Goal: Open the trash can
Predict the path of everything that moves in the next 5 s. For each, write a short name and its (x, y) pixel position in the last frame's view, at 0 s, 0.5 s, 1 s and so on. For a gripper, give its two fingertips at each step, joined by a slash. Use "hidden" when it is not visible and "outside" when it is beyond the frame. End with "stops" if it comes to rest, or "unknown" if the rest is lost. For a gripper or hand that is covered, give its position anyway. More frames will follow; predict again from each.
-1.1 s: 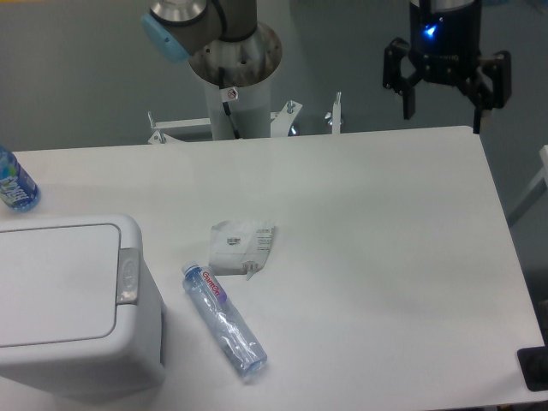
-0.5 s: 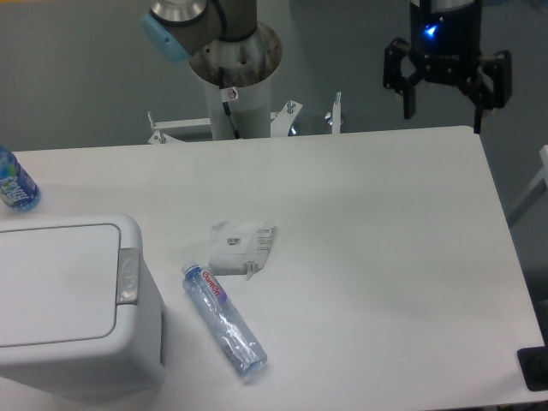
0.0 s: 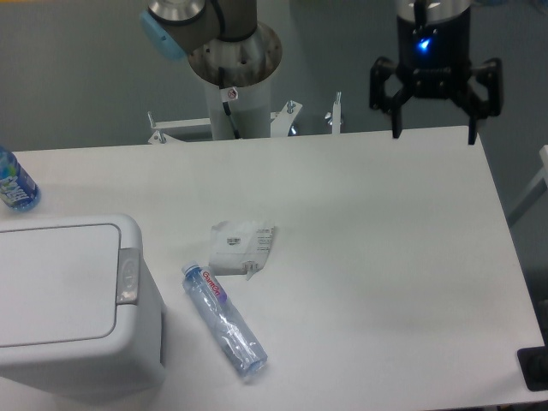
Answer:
gripper: (471, 138)/(402, 134) (407, 190)/(337, 196) (303, 247)/(234, 252) (246, 268)/(177, 269) (215, 272)/(145, 271) (199, 280)/(129, 278) (199, 284)/(130, 282) (199, 285)/(130, 283) (199, 285)/(131, 283) (199, 285)/(131, 284) (204, 287)/(129, 283)

